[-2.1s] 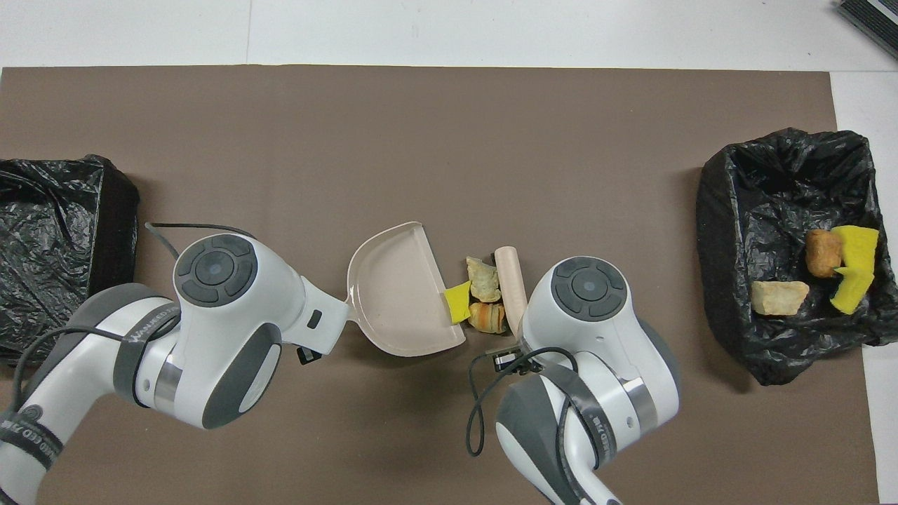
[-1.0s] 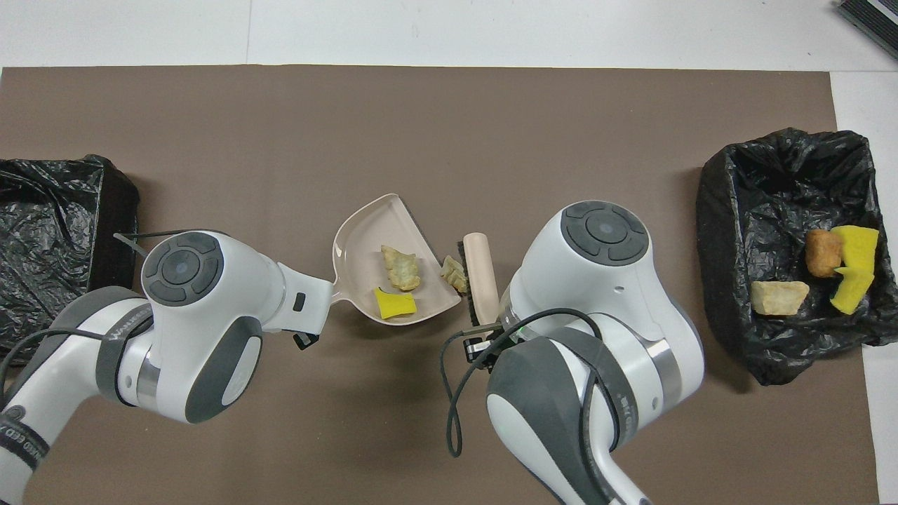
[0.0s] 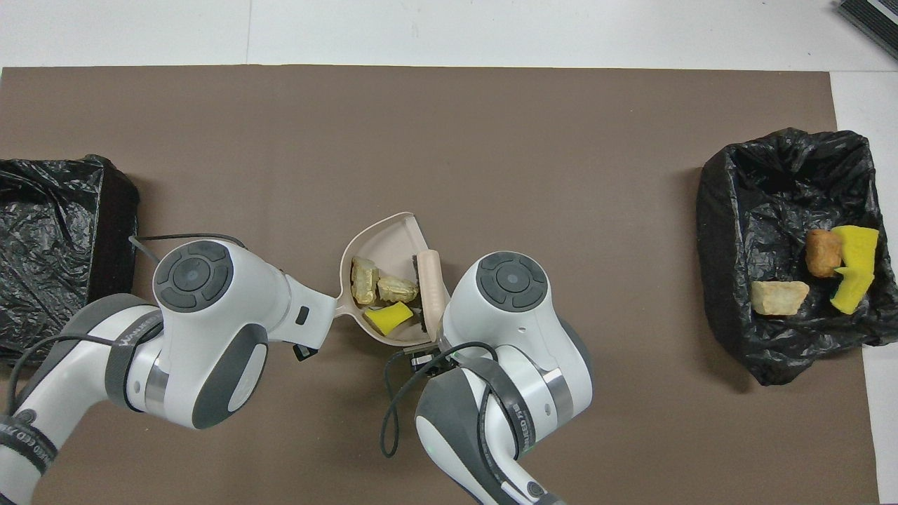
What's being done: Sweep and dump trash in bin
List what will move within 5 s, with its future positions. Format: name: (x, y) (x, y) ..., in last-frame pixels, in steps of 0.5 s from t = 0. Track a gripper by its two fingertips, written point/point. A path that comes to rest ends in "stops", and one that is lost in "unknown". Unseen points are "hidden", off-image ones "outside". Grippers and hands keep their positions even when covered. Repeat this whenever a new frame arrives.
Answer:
beige dustpan: (379, 283) (360, 269) (254, 218) (112, 188) (13, 233) (0, 252) hidden hidden hidden hidden (1, 222)
beige hand brush: (442, 337) (478, 333) (479, 365) (444, 415) (452, 411) stops
yellow sponge piece: (389, 317) (376, 300) (283, 245) (149, 213) (22, 263) (2, 288) (12, 307) (0, 321) stops
ridged pastry piece: (365, 282) (339, 274) (235, 230) (115, 195) hidden hidden (27, 254) (28, 254) hidden hidden hidden
oval bread piece: (397, 289) (376, 273) (274, 219) (135, 186) (14, 234) (5, 259) (36, 276) stops
robot's left gripper: (312, 327)/(305, 311) (305, 332)/(293, 320) (207, 286)/(190, 277) (61, 282)/(41, 275) outside outside outside outside outside outside outside
robot's right gripper: (454, 370)/(440, 373) (494, 367)/(479, 369) (491, 404)/(475, 406) (457, 448)/(442, 450) (477, 431)/(423, 436) (532, 369)/(463, 373) (671, 277)/(596, 283) (769, 242)/(689, 253) (848, 232)/(766, 239) (845, 231)/(766, 233) (858, 233)/(781, 230)

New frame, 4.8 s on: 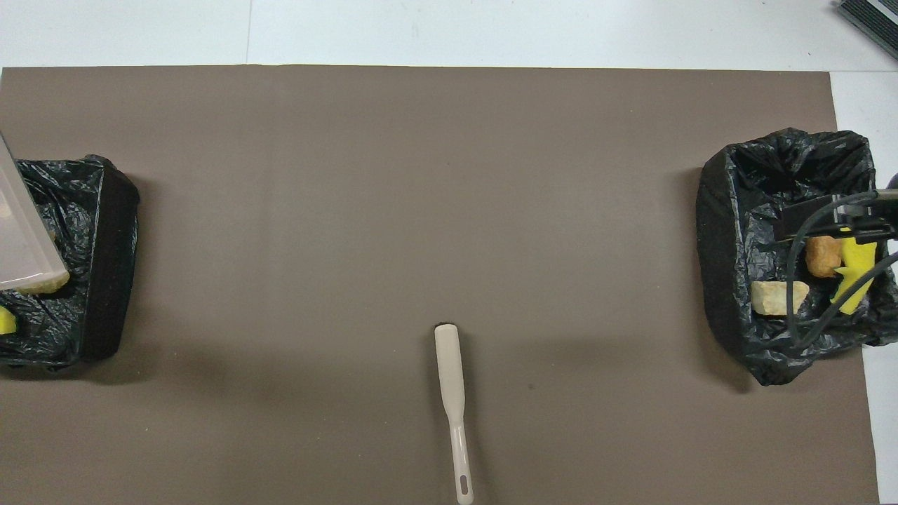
beige dustpan: (0, 224) (2, 218) (5, 212) (13, 203) (48, 188) (163, 168) (327, 177) (430, 187) (466, 203) (470, 213) (470, 213)
robot's left gripper: outside outside outside outside outside (94, 252)/(72, 243) (327, 260)/(306, 258) (455, 260)/(437, 261) (486, 275)/(468, 277) (484, 261)/(439, 270) (359, 224)/(300, 234)

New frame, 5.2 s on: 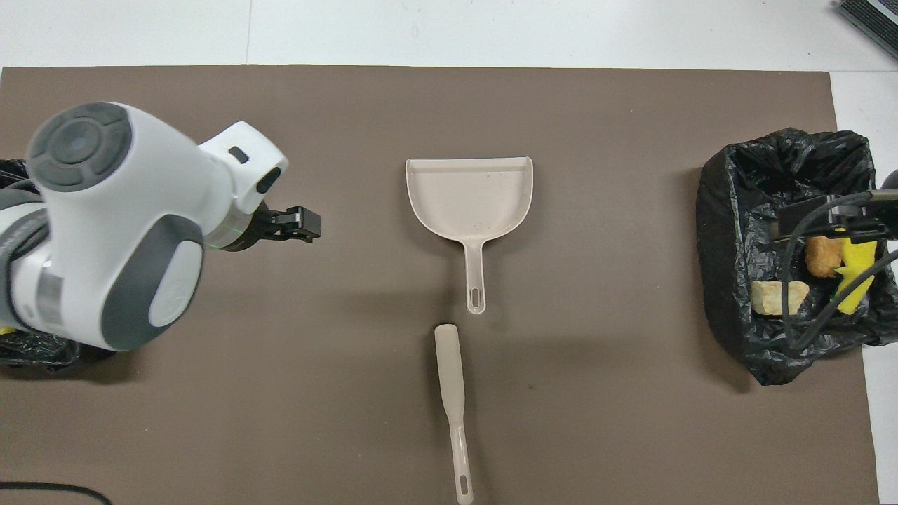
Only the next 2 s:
robot's left gripper: (311, 232)/(249, 237) (185, 262)/(120, 266) (104, 248)/(34, 255) (49, 245)/outside (83, 254)/outside

